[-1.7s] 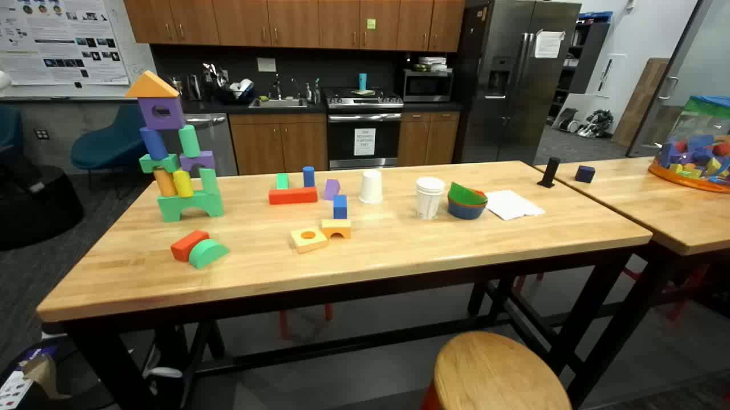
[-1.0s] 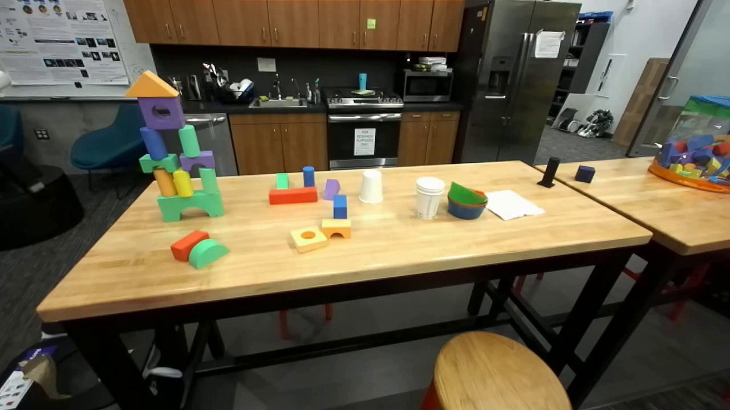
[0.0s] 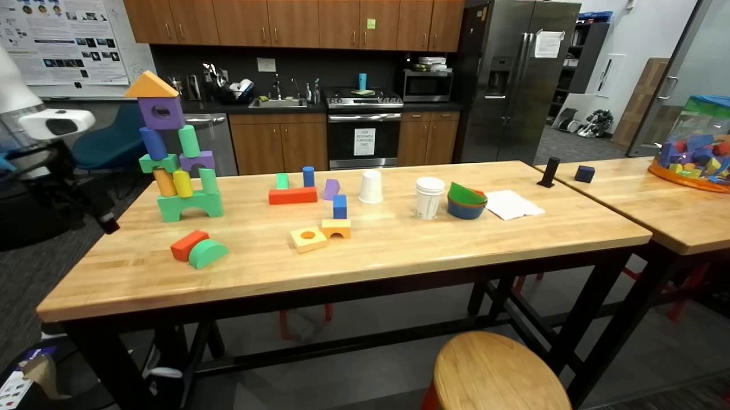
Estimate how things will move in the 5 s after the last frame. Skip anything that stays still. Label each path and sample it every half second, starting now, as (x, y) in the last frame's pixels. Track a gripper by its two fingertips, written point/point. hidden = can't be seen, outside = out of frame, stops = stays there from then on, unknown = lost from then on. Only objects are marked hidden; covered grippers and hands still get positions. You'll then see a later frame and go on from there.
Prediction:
gripper: (115, 231)/(84, 227) (173, 201)/(134, 205) (177, 194)/(132, 201) (177, 193)/(131, 201) (188, 192)/(141, 208) (193, 187)/(155, 209) (192, 192)/(155, 214) (191, 193)/(158, 217) (201, 181)/(176, 204) (220, 160)/(199, 181) (226, 153)/(206, 173)

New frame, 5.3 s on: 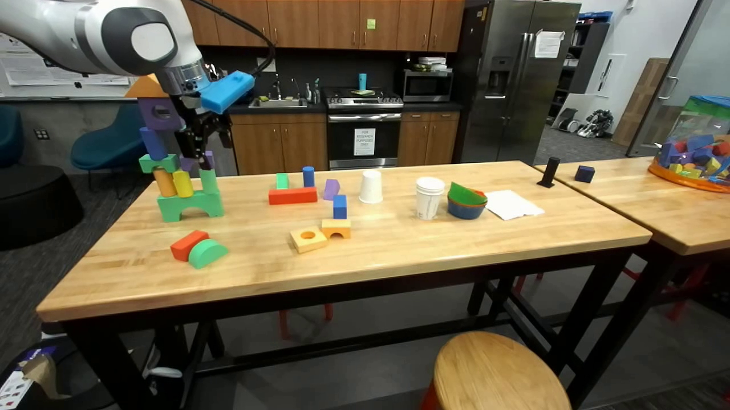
gripper: (229, 150)/(209, 170) (252, 157)/(232, 177) (256, 169)/(238, 189) (254, 168)/(237, 188) (251, 175)/(235, 195) (275, 171)/(263, 193) (280, 173)/(273, 194) (280, 169)/(275, 190) (290, 166)/(284, 188) (292, 167)/(287, 188) (288, 172)/(281, 189)

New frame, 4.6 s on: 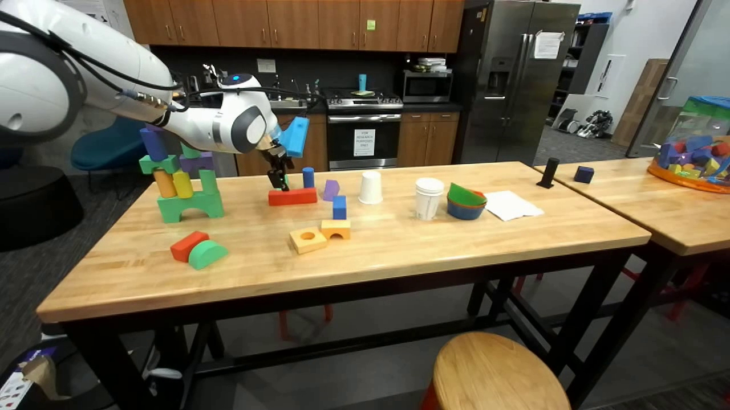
gripper: (292, 169)/(287, 189) (287, 170)/(280, 186) (287, 174)/(279, 189) (294, 182)/(286, 197) (296, 183)/(288, 197) (297, 182)/(289, 196) (302, 186)/(294, 201) (304, 186)/(297, 201) (303, 185)/(296, 201) (304, 188)/(297, 204) (305, 192)/(300, 204)

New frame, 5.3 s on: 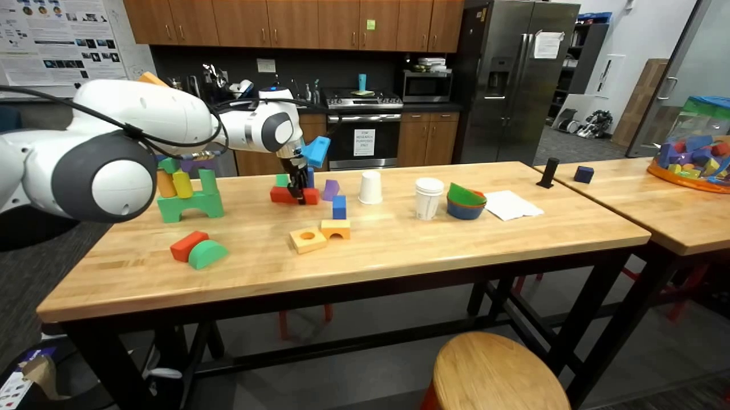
long red block: (295, 196) (298, 195) (314, 183) (320, 155) (319, 131) (302, 120) (278, 138) (258, 161) (258, 164) (260, 169) (262, 178)
gripper: (306, 195)/(303, 202) (309, 194)/(306, 201) (325, 183)/(323, 191) (337, 155)/(335, 163) (335, 130)/(333, 139) (316, 121)/(312, 130) (294, 143)/(289, 152) (274, 165)/(269, 175) (276, 167)/(271, 176) (276, 174)/(274, 182) (278, 180)/(277, 187)

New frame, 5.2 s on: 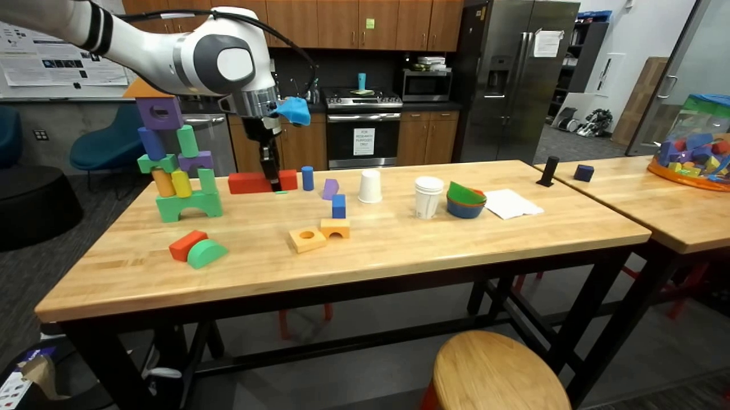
long red block: (263, 182) (265, 189) (271, 192) (278, 202) (276, 210) (263, 216) (257, 226) (255, 234) (257, 232) (261, 235) (265, 238)
gripper: (279, 184)/(278, 191) (280, 190)/(279, 198) (287, 194)/(286, 201) (301, 205)/(300, 212) (291, 214)/(291, 222) (278, 220)/(276, 229) (271, 234)/(266, 244) (272, 237)/(269, 246) (273, 233)/(272, 242) (277, 235)/(276, 245) (282, 239)/(279, 249)

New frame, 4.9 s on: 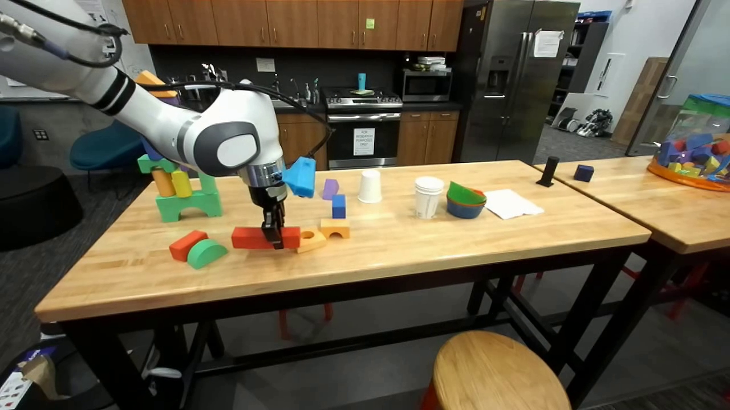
long red block: (266, 238) (263, 239) (249, 243) (250, 246) (255, 248) (266, 247) (276, 246) (292, 240) (304, 232) (295, 227) (282, 222)
yellow block with round hole: (308, 239) (308, 239) (308, 239) (308, 239) (309, 238) (310, 236) (312, 234) (322, 228) (334, 222) stops
yellow arch block: (335, 228) (335, 228) (335, 228) (335, 228) (336, 228) (336, 228) (337, 228) (347, 224) (358, 219) stops
blue rectangular block: (340, 206) (340, 206) (340, 206) (340, 206) (340, 206) (341, 207) (342, 207) (348, 205) (355, 202) stops
gripper: (282, 238)/(280, 248) (280, 239)/(278, 249) (266, 246)/(262, 255) (265, 248)/(260, 257) (269, 253)/(264, 262) (276, 256)/(271, 266) (290, 251)/(286, 261) (307, 240)/(304, 249) (321, 233)/(318, 242) (309, 226)/(307, 235) (293, 225)/(291, 234)

